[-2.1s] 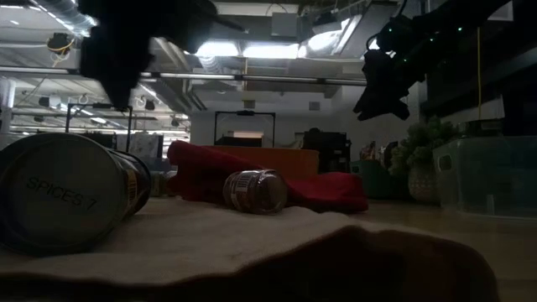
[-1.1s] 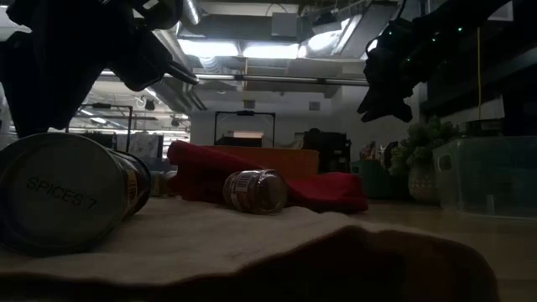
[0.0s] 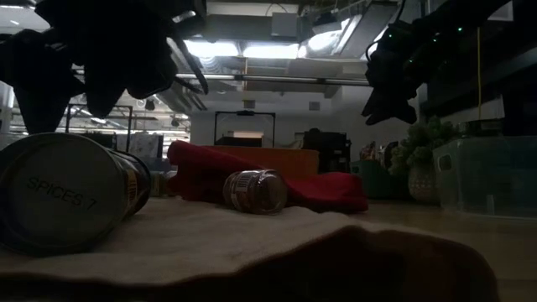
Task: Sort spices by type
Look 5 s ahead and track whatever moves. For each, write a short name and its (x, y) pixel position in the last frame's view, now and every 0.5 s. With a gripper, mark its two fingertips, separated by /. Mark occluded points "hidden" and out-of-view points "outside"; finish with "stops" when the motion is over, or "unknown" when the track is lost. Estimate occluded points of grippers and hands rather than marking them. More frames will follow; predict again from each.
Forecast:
round spice jar with dark lid: (74, 192) (74, 192) (78, 171) (81, 150) (273, 57) (277, 49) (203, 80) (180, 110) (162, 131) (148, 145) (139, 154)
robot's left gripper: (39, 141)/(90, 122) (73, 153)/(143, 137) (69, 202)/(143, 188) (106, 196)/(160, 179) (273, 96)/(302, 61) (271, 50)/(284, 28) (202, 68)/(216, 64) (170, 103)/(185, 105) (154, 127)/(170, 127) (137, 142)/(154, 142) (133, 146)/(150, 146)

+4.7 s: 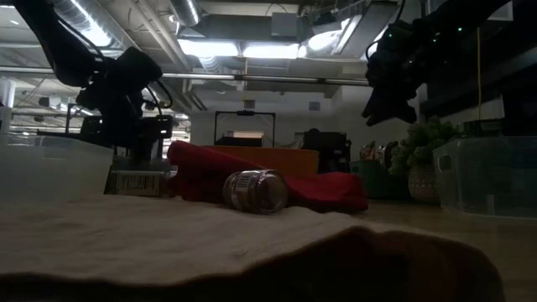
round spice jar with dark lid: (142, 151) (137, 156) (132, 159) (136, 159) (140, 160) (136, 162) (130, 162) stops
robot's left gripper: (135, 145)/(152, 145) (130, 149)/(147, 150) (122, 153)/(142, 155) (128, 155)/(150, 157) (137, 149)/(157, 153) (131, 150)/(150, 156) (122, 137)/(142, 143) (127, 123)/(147, 124) (159, 126)/(171, 119) (169, 151)/(174, 149) (164, 183)/(168, 188)

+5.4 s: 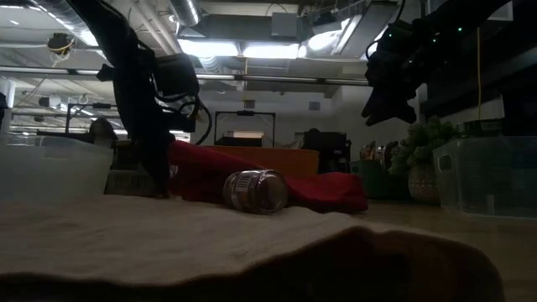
pale square spice jar with barcode: (140, 183) (145, 165) (150, 99) (116, 80) (90, 99) (79, 112) (76, 149) (94, 161) (110, 168) (103, 177) (98, 182)
translucent white plastic bin: (49, 170) (49, 170) (49, 170) (49, 170) (49, 170) (49, 170) (57, 172) (64, 172) (70, 173) (75, 173) (78, 174)
robot's left gripper: (164, 186)/(167, 190) (174, 167)/(180, 168) (176, 103)/(184, 93) (150, 73)/(159, 59) (132, 81)/(139, 69) (120, 92)/(127, 81) (118, 121)/(127, 114) (129, 125)/(140, 123) (141, 128)/(154, 127) (151, 137)/(167, 138) (148, 148)/(168, 148)

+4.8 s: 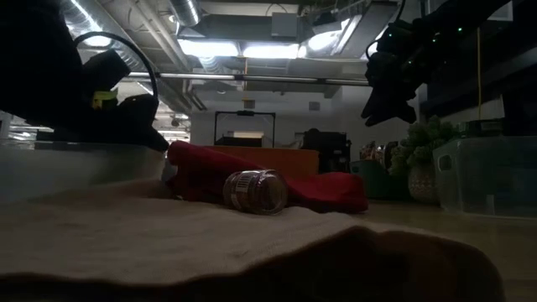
pale square spice jar with barcode: (99, 182) (96, 183) (89, 185) (84, 185) (82, 185) (85, 185) (88, 185) stops
robot's left gripper: (150, 145)/(168, 146) (150, 150)/(164, 151) (144, 150)/(158, 149) (137, 120)/(146, 112) (123, 146)/(128, 139) (120, 172)/(124, 168) (125, 180)/(128, 178) (142, 149)/(142, 149) (137, 159)/(140, 153) (130, 185)/(131, 183) (130, 186)/(129, 185)

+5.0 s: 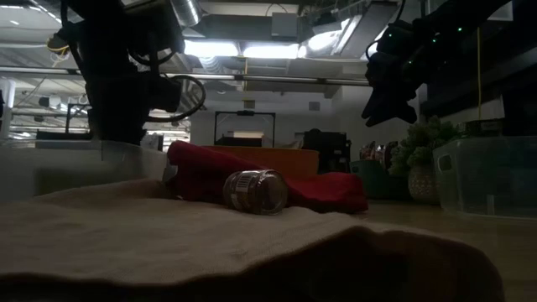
pale square spice jar with barcode: (91, 185) (91, 185) (95, 183) (99, 181) (102, 180) (103, 179) (100, 182) (99, 184) (104, 178) (133, 138) (182, 78)
robot's left gripper: (130, 186)/(129, 185) (129, 187)/(126, 186) (139, 180)/(134, 179) (129, 191)/(121, 192) (135, 186)/(130, 186) (144, 173)/(141, 172) (139, 175)/(132, 172) (127, 191)/(121, 190) (121, 191)/(117, 191) (149, 145)/(149, 136) (200, 80)/(204, 65)
robot's right gripper: (362, 118)/(367, 125) (362, 118)/(367, 125) (362, 118)/(367, 125) (362, 118)/(367, 125) (362, 118)/(367, 125) (362, 118)/(367, 125) (362, 118)/(367, 125) (362, 118)/(367, 125) (362, 118)/(367, 125) (348, 102)/(350, 111) (304, 56)/(306, 65)

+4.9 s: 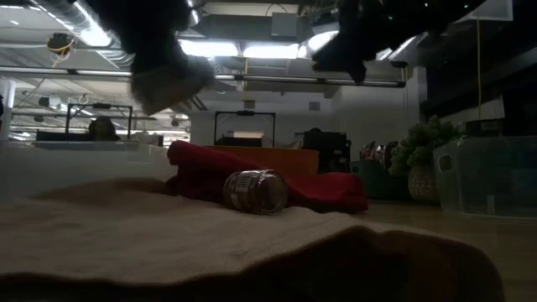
pale square spice jar with barcode: (172, 84) (223, 55) (238, 59) (247, 49) (262, 54) (267, 55) (232, 57) (168, 96) (124, 130) (118, 141) (112, 152)
robot's left gripper: (186, 93)/(189, 79) (235, 58)/(240, 41) (242, 61)/(247, 44) (247, 53)/(252, 35) (260, 59)/(265, 42) (260, 58)/(265, 42) (238, 58)/(242, 43) (142, 98)/(140, 85) (129, 144)/(126, 142) (124, 153)/(125, 151) (105, 140)/(100, 134)
robot's right gripper: (313, 60)/(314, 70) (268, 44)/(270, 54) (254, 30)/(256, 42) (253, 20)/(254, 32) (249, 15)/(249, 29) (249, 13)/(249, 27) outside/(260, 11) outside/(274, 5) outside/(274, 10) stops

